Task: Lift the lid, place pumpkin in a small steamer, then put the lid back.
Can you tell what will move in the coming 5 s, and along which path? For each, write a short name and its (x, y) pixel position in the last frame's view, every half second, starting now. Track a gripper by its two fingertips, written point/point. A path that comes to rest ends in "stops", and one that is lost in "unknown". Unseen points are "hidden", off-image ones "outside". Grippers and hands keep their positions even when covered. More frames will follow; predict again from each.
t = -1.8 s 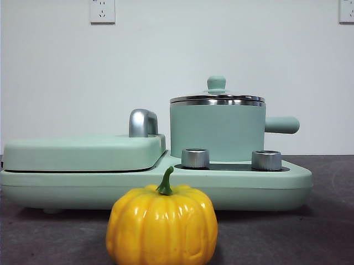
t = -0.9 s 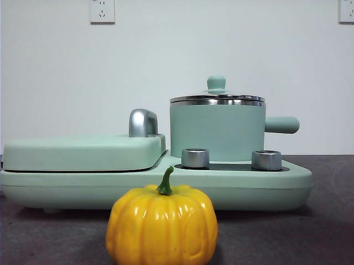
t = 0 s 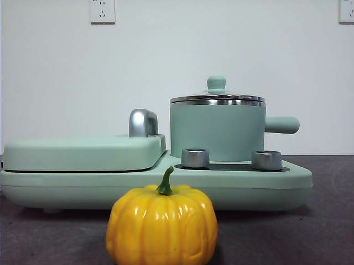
left gripper: outside outside (26, 1)/(23, 4) (59, 3)/(56, 11) (69, 0)/(66, 8) outside (186, 28)/(170, 39) (216, 52)/(199, 60) (228, 73)/(211, 79) (228, 82)/(212, 87) (229, 83)/(214, 87)
right gripper: outside outside outside (335, 36)/(344, 41) (331, 38)/(349, 43) (331, 38)/(350, 43) (331, 38)/(350, 43) (331, 38)/(350, 43) (330, 39)/(349, 43) (328, 40)/(346, 44) (326, 40)/(345, 43)

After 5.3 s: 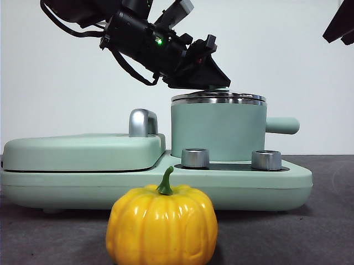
glass lid with green knob: (218, 92) (205, 72) (172, 40) (111, 26) (61, 17) (34, 18) (35, 15) stops
small yellow pumpkin: (162, 224) (162, 224) (162, 224) (162, 224) (162, 224) (162, 224) (162, 224) (162, 224) (161, 225) (163, 210) (176, 146)
left gripper: (230, 84)/(216, 86) (217, 61)/(205, 63) (186, 23)/(171, 26) (148, 11)/(133, 15) outside outside outside outside outside outside outside
right gripper: (325, 40)/(344, 43) (325, 40)/(344, 43) (321, 37)/(340, 42) (302, 36)/(318, 45) (260, 56)/(272, 67) (202, 103)/(216, 109) (166, 162)/(183, 159) (152, 209)/(179, 197) (147, 227)/(177, 210) (149, 206)/(181, 190) (161, 126)/(201, 118)

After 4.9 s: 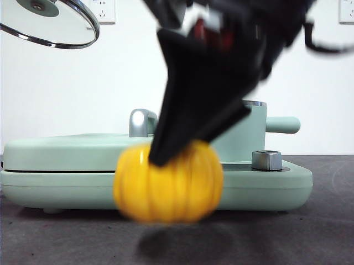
glass lid with green knob: (34, 14) (35, 13) (35, 13) (35, 13) (35, 13) (37, 17) (37, 17) (37, 17) (37, 17) (43, 14) (61, 15)
small yellow pumpkin: (168, 180) (197, 63) (225, 17) (218, 56) (214, 98) hidden hidden hidden hidden hidden hidden
right gripper: (155, 162)/(191, 149) (178, 38)/(225, 43) (206, 2)/(254, 6) (200, 44)/(240, 46) (196, 91)/(232, 88) (199, 125)/(232, 122) (195, 132)/(229, 130) (195, 113)/(229, 112) (197, 25)/(233, 33) (269, 8)/(314, 20) (271, 0)/(313, 15)

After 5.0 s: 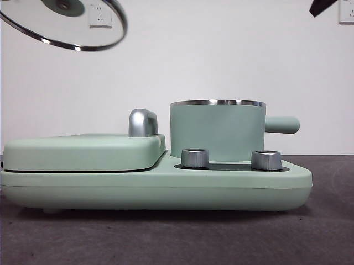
glass lid with green knob: (60, 14) (105, 32) (163, 43) (187, 55) (205, 75) (214, 83) (218, 90) (217, 92) stops
left gripper: outside (129, 10)/(110, 18) (179, 25)/(162, 29) (200, 39)/(185, 44) (215, 61)/(202, 66) (224, 71)/(210, 75) (228, 79)/(215, 82) (228, 83)/(215, 86) (228, 84)/(215, 87) (233, 79)/(212, 84) (223, 37)/(199, 51)

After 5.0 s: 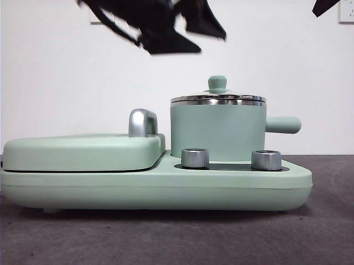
left gripper: (226, 38)/(201, 51) (171, 22)/(145, 44) (105, 9)/(76, 31) (38, 4)/(7, 28) outside outside outside outside outside outside outside
right gripper: (275, 0)/(315, 14) (275, 0)/(315, 15) (275, 0)/(315, 19) (274, 0)/(312, 27) (283, 5)/(317, 29) (330, 33)/(339, 38) stops

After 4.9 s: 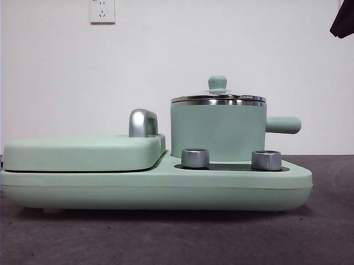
right gripper: (331, 33)/(339, 38) (335, 29)/(343, 33) (337, 26)/(345, 31) outside outside outside outside outside outside outside outside

